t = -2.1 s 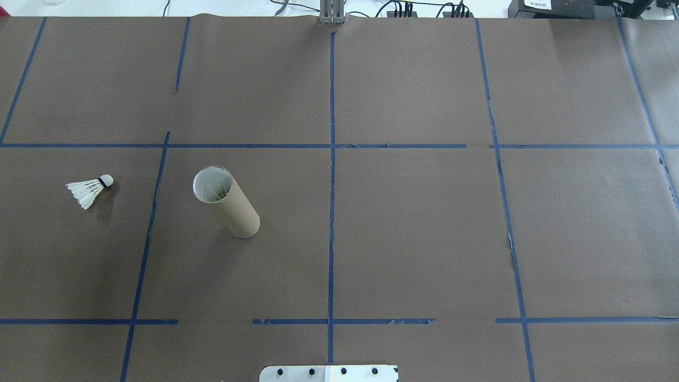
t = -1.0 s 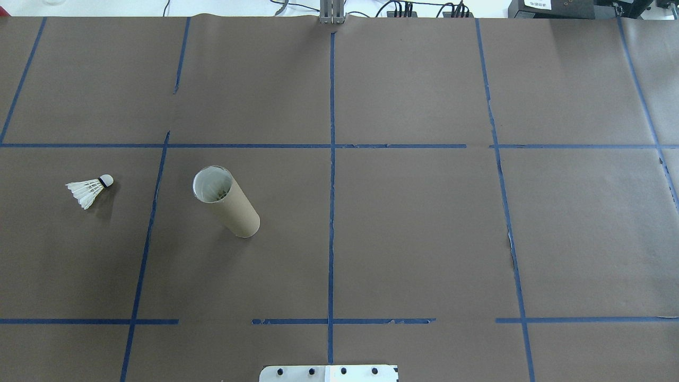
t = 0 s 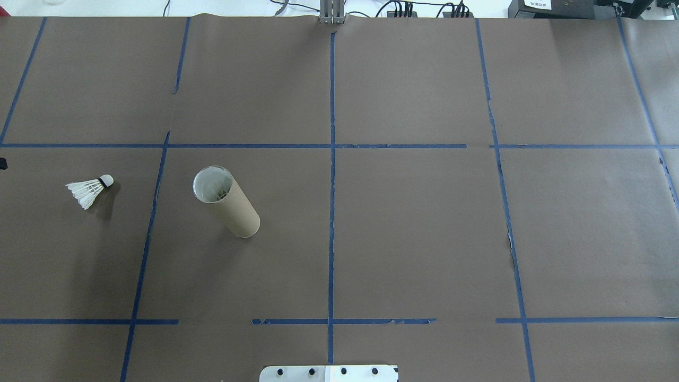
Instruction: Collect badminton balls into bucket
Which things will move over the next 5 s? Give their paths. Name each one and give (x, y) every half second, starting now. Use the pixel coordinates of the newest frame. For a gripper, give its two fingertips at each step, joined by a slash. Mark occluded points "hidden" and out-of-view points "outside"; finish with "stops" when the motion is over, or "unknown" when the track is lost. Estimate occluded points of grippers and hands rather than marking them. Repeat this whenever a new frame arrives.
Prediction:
white shuttlecock: (89, 191) (89, 191) (89, 191) (89, 191) (90, 192) (88, 195) (80, 192) (102, 169) (121, 142) (146, 135) (169, 154)
black two-finger gripper: (6, 164)/(0, 196) (33, 174)/(14, 205) (68, 173)/(53, 207) (87, 168)/(74, 201) (93, 172)/(81, 199) (90, 187)/(89, 190) (84, 181)/(83, 185) (108, 157)/(106, 162) (130, 131)/(128, 137) (158, 128)/(155, 133) (180, 152)/(178, 156)

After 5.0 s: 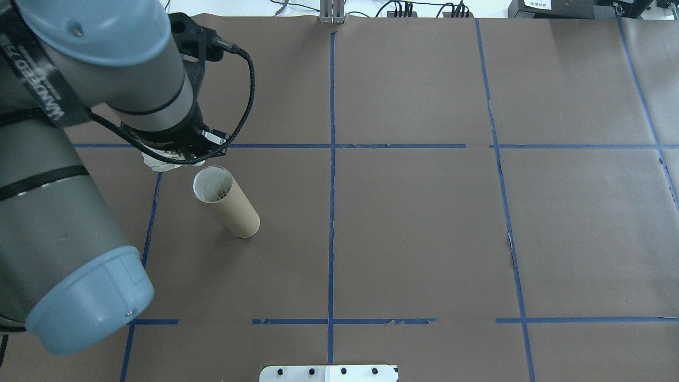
white shuttlecock: (170, 155) (187, 168) (212, 186) stops
black two-finger gripper: (180, 153)/(178, 157) (197, 168)/(195, 173) (220, 186)/(217, 190) (223, 185)/(217, 196) (221, 176)/(211, 195) (165, 130)/(151, 152) (66, 56)/(49, 76) outside outside outside outside

